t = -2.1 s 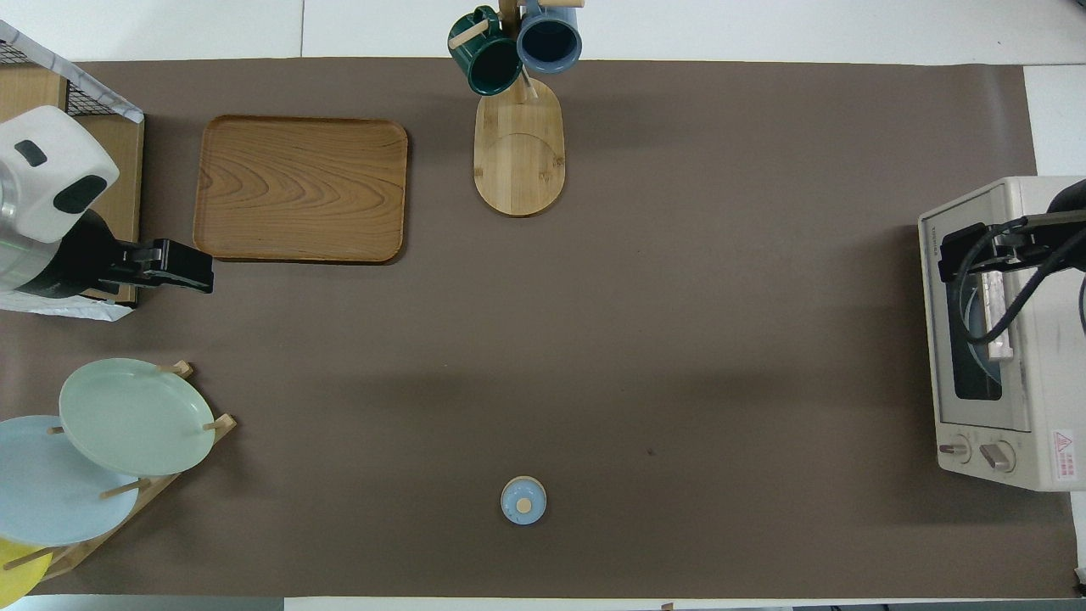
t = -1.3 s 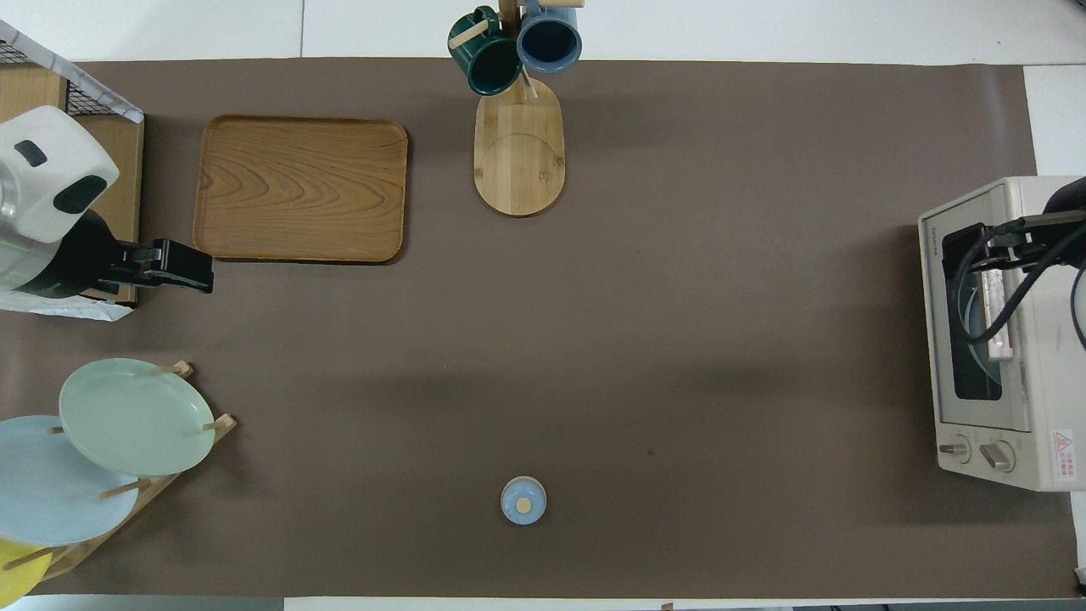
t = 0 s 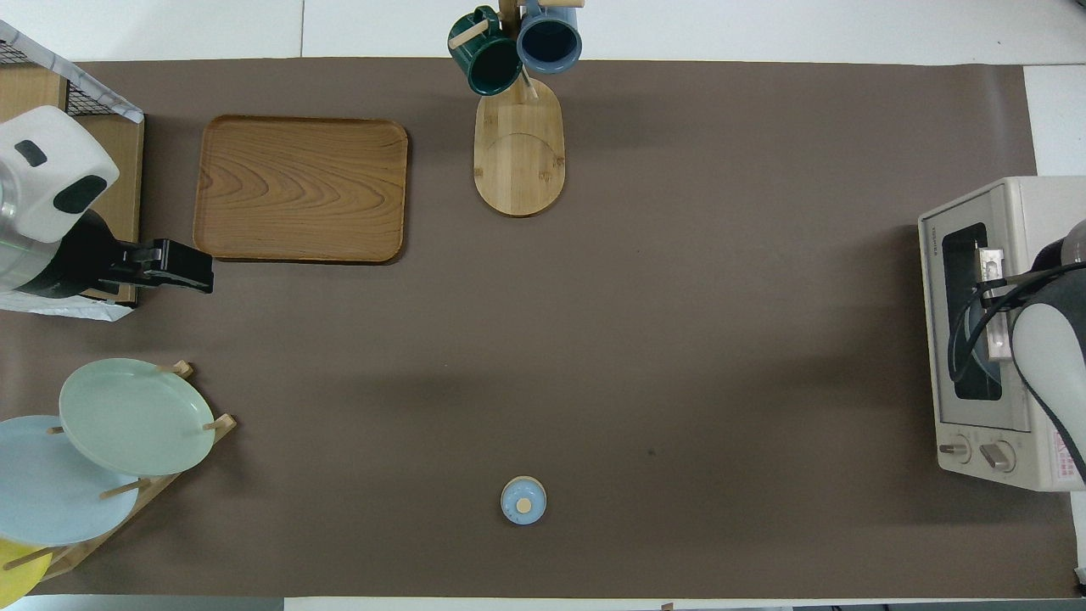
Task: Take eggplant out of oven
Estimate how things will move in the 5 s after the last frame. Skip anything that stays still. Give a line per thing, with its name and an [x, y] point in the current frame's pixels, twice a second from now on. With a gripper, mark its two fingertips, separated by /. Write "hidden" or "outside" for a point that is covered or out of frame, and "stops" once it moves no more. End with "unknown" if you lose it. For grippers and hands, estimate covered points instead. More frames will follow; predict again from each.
toaster oven door: [974, 309] [969, 309] [917, 312] [885, 316] stops
light blue plate: [1023, 324] hidden hidden hidden [1023, 324] [1023, 324] hidden hidden hidden hidden [838, 309]
robot's right gripper: [1001, 303]/[1000, 303] [988, 302]/[987, 302] [873, 298]/[872, 298] [826, 301]/[825, 301] [812, 311]/[811, 311] [811, 313]/[810, 313] [870, 305]/[834, 308] [904, 326]/[868, 327] [911, 334]/[880, 337] [867, 332]/[865, 332] [732, 322]/[730, 322]

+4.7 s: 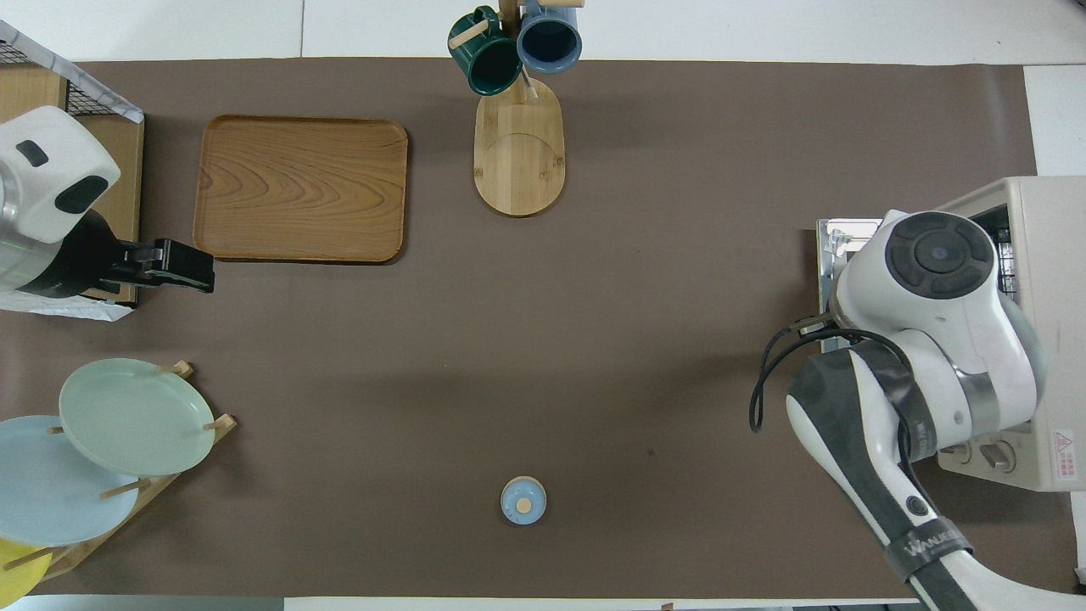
toaster oven door: [879, 319] [879, 319] [879, 319] [879, 319] [879, 319] [879, 319] [879, 319] [880, 318] [905, 315] [972, 309] [974, 309]
light blue plate: hidden [824, 310] [605, 325] [561, 329] stops
dark purple eggplant: hidden hidden [577, 336] [561, 336] [552, 333] stops
robot's left gripper: [203, 280]/[113, 282] [204, 271]/[115, 273] [202, 271]/[113, 273] [191, 269]/[102, 273] [192, 268]/[103, 274] [287, 273]/[204, 291] [473, 279]/[409, 311] [563, 301]/[512, 336] [572, 314]/[524, 346] [566, 315]/[531, 340] [550, 314]/[533, 327]
robot's right gripper: [841, 327]/[839, 327] [658, 327]/[657, 327] [522, 336]/[521, 336] [497, 331]/[491, 331] [538, 308]/[525, 309] [691, 283]/[690, 283] [790, 295]/[789, 295] [809, 310]/[809, 311] [828, 306]/[828, 307] [965, 294]/[964, 294] [991, 290]/[984, 292]

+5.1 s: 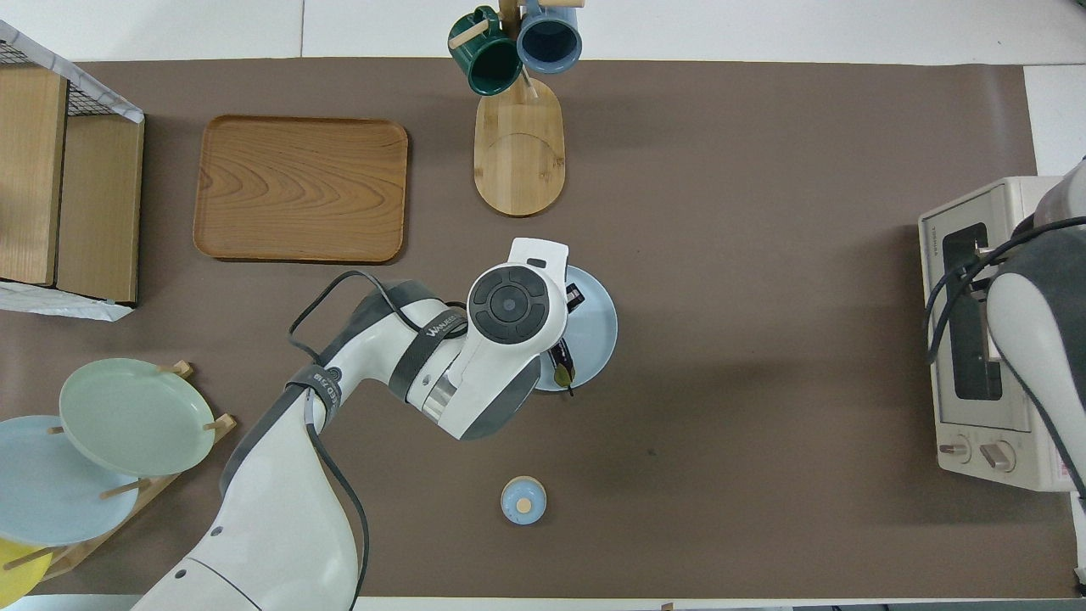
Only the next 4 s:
dark purple eggplant: [545, 328] [460, 269] [331, 223] [291, 193] [300, 182] stops
robot's left gripper: [550, 313]/[532, 326] [475, 253]/[453, 263] [308, 200]/[284, 205] [314, 171]/[292, 175] [313, 169]/[286, 174] [281, 151]/[217, 165] [207, 184]/[124, 201] [186, 275]/[95, 287] [197, 285]/[108, 298]
robot's right gripper: [996, 282]/[983, 285] [1006, 260]/[938, 274] [1009, 256]/[921, 274] [1011, 263]/[922, 278] [1032, 267]/[941, 279] stops

